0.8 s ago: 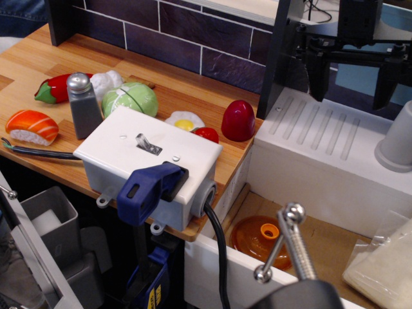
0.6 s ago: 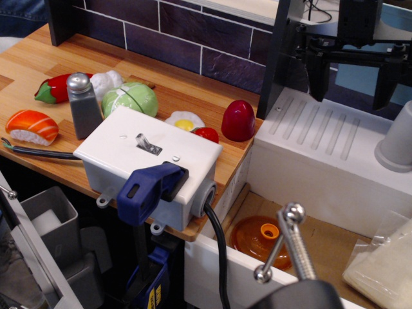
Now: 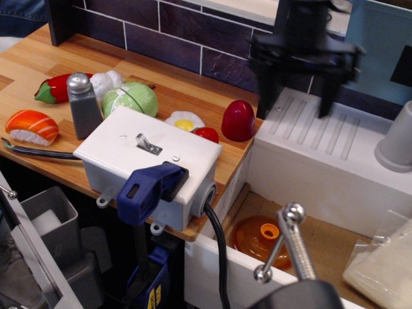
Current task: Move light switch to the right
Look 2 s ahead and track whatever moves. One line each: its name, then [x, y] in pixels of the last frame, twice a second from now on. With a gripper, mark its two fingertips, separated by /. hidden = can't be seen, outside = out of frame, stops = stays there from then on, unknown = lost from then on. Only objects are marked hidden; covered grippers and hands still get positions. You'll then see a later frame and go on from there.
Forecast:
black robot gripper: [268, 108]/[323, 117] [164, 98]/[214, 109] [106, 120]/[146, 133] [116, 130]/[157, 145] [126, 141]/[168, 157]

